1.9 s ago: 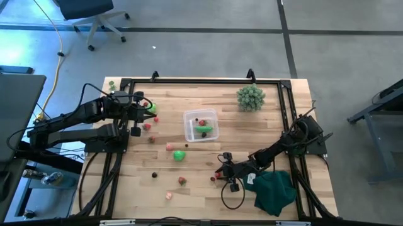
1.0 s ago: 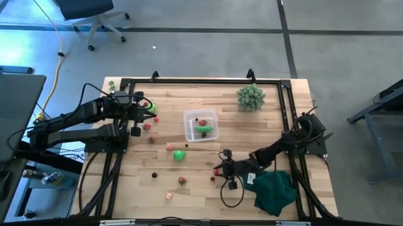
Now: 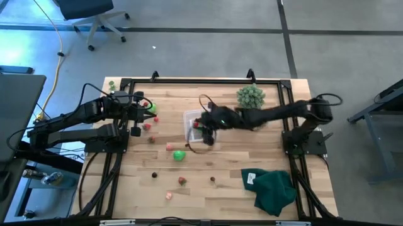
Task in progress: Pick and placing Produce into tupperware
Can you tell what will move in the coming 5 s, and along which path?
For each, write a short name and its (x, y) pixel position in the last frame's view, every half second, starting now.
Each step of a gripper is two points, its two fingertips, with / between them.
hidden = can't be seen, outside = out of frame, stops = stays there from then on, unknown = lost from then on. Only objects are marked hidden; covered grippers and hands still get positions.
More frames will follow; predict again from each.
robot's right gripper: (194, 128)/(195, 123) (195, 125)/(196, 122) (195, 125)/(196, 122) (197, 127)/(198, 123) (196, 127)/(197, 122) (195, 127)/(196, 121) (192, 136)/(193, 129) (208, 163)/(210, 156) (215, 179)/(216, 172) (210, 182)/(211, 175) (211, 182)/(212, 175)

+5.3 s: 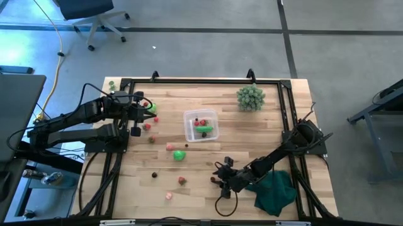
dark red berry: (213, 179) (214, 179) (215, 178) (216, 178) (218, 178) (218, 177) (216, 174) (206, 160) (195, 126) (195, 123) (197, 124)
robot's right gripper: (212, 182)/(212, 175) (211, 183)/(211, 176) (213, 182)/(213, 174) (217, 179)/(218, 172) (217, 178)/(218, 172) (217, 177)/(217, 173) (216, 176)/(217, 173) (205, 165)/(206, 161) (193, 126)/(194, 123) (195, 125)/(195, 122) (198, 129)/(198, 126)

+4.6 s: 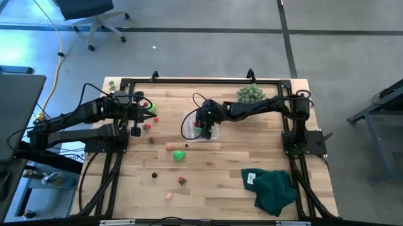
robot's right gripper: (195, 126)/(196, 124) (198, 129)/(198, 126) (199, 128)/(199, 125) (199, 126)/(200, 124) (199, 126)/(200, 122) (199, 124)/(199, 120) (220, 119)/(220, 119) (232, 119)/(232, 119) stops

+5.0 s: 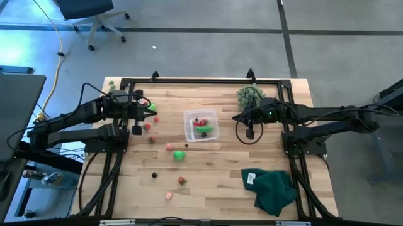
robot's left gripper: (157, 114)/(157, 114) (153, 104)/(153, 104) (153, 102)/(153, 102) (152, 103)/(152, 103) (153, 104)/(152, 105) (152, 101)/(149, 108) (152, 103)/(150, 112) stops

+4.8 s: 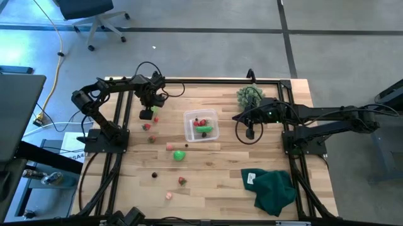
light green round vegetable: (154, 109) (154, 109) (154, 109) (154, 108) (155, 104) (168, 101) (186, 103) (195, 119) (194, 123) stops
robot's left gripper: (151, 106)/(150, 115) (152, 105)/(150, 115) (152, 106)/(151, 114) (152, 106)/(151, 114) (154, 103)/(154, 110) (169, 95)/(167, 104) (189, 98)/(186, 108) (198, 115)/(193, 124) (199, 120)/(194, 128) stops

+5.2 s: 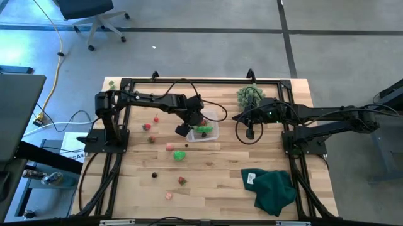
robot's left gripper: (199, 119)/(193, 129) (198, 114)/(193, 124) (178, 99)/(175, 109) (155, 93)/(157, 100) (150, 94)/(153, 101) (148, 101)/(152, 106) (151, 106)/(154, 112) (153, 109)/(154, 115) (158, 110)/(158, 117) (166, 119)/(163, 127) (163, 121)/(162, 129)

